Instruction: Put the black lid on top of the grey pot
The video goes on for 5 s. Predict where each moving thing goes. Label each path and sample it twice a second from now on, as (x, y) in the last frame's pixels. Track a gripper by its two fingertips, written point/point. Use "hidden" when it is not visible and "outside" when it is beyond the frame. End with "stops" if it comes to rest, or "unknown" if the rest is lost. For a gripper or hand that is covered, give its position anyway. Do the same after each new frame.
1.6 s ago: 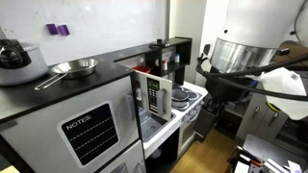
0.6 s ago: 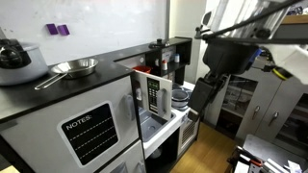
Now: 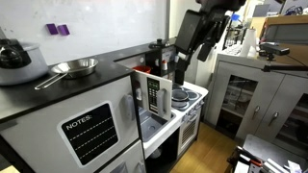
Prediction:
gripper: (200, 60)/(182, 69) (181, 41)/(159, 45) (169, 38)/(146, 40) (169, 38)/(147, 40) (170, 24)/(149, 23) (166, 27)/(147, 28) (164, 25)/(145, 26) (165, 23)/(148, 23) (166, 23)/(150, 23) (166, 27)/(151, 27) (166, 31)/(151, 31)

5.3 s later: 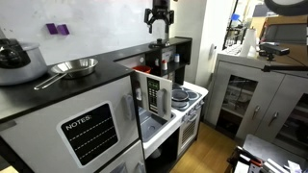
black lid: (159, 45) (159, 45) (159, 45) (159, 45) (159, 45) (159, 45) (159, 45) (159, 42) (161, 35) (168, 35) (173, 45)
gripper: (166, 33)/(151, 33) (166, 33)/(151, 34) (166, 35)/(151, 35) (166, 38)/(151, 39) (166, 40)/(152, 41) (164, 40)/(153, 41) (161, 41)/(156, 41) (160, 39)/(155, 39) (162, 31)/(157, 31) (171, 30)/(165, 30) (180, 40)/(175, 41)

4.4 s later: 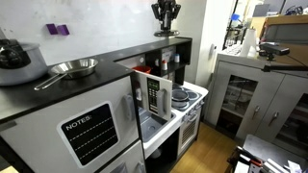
black lid: (167, 33) (172, 43) (177, 54) (181, 62) (183, 68) (184, 71) (184, 71) (183, 72) (182, 77) (181, 81) (181, 83)
gripper: (168, 29)/(163, 30) (179, 37)/(173, 38) (182, 50)/(177, 51) (182, 59)/(177, 60) (186, 66)/(181, 67) (186, 66)/(181, 67) (186, 66)/(181, 67) (185, 67)/(180, 67) (184, 72)/(179, 73) (184, 76)/(179, 77) (183, 79)/(179, 80)

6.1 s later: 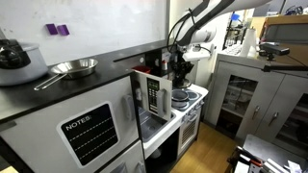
black lid: (181, 84) (181, 87) (180, 90) (180, 92) (180, 93) stops
gripper: (183, 79)/(179, 80) (184, 83)/(179, 84) (183, 86)/(179, 87) (183, 89)/(179, 90) (182, 89)/(178, 90) stops

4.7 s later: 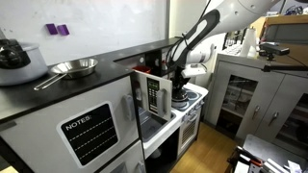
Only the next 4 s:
gripper: (180, 90)/(176, 90) (180, 90)/(176, 91) (181, 90)/(174, 91) (184, 88)/(172, 91) (187, 87)/(176, 90) (196, 87)/(185, 91) (209, 87)/(197, 91) (218, 85)/(206, 89) (218, 85)/(207, 89)

